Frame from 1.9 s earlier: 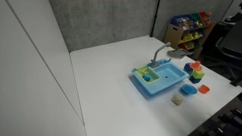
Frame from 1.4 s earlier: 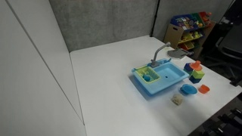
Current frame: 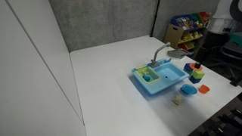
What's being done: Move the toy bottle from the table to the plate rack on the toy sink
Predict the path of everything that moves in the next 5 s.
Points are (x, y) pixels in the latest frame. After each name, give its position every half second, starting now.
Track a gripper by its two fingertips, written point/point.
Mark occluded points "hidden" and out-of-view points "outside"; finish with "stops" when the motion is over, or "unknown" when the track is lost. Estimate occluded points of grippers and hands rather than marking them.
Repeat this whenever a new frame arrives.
beige toy bottle: (177, 100) (177, 100) (177, 100) (177, 100) (177, 100) (177, 100) (177, 100) (177, 100) (176, 96) (175, 88) (173, 80)
gripper: (207, 64)/(197, 68) (206, 73)/(196, 78) (206, 74)/(197, 79) (202, 80)/(193, 85) (200, 88)/(191, 94) (194, 92)/(186, 98) (188, 94)/(181, 100) (183, 94)/(176, 99) (180, 96)/(178, 98) (179, 86)/(176, 88) (176, 75)/(173, 77)

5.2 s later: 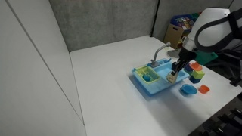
beige toy bottle: (172, 77) (172, 77) (171, 75) (166, 71) (164, 73) (165, 74) (164, 76) (163, 76) (159, 73) (154, 71) (153, 72)
gripper: (176, 74)/(173, 75) (176, 74)/(173, 75) (175, 71)/(172, 72) (169, 67)/(166, 68) (167, 69)/(164, 70) (169, 71)/(165, 72) (167, 73)/(164, 74) (166, 73)/(163, 74) (162, 68)/(159, 69) (158, 67)/(154, 67) (156, 69)/(153, 70)

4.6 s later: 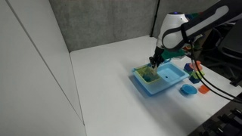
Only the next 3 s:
beige toy bottle: (153, 70) (153, 73) (154, 74) (154, 75) stops
gripper: (157, 67)/(154, 68) (157, 70)/(153, 71) (159, 69)/(153, 71) (163, 61)/(152, 63) (170, 52)/(159, 54) (187, 46)/(175, 48) (211, 36)/(199, 38)

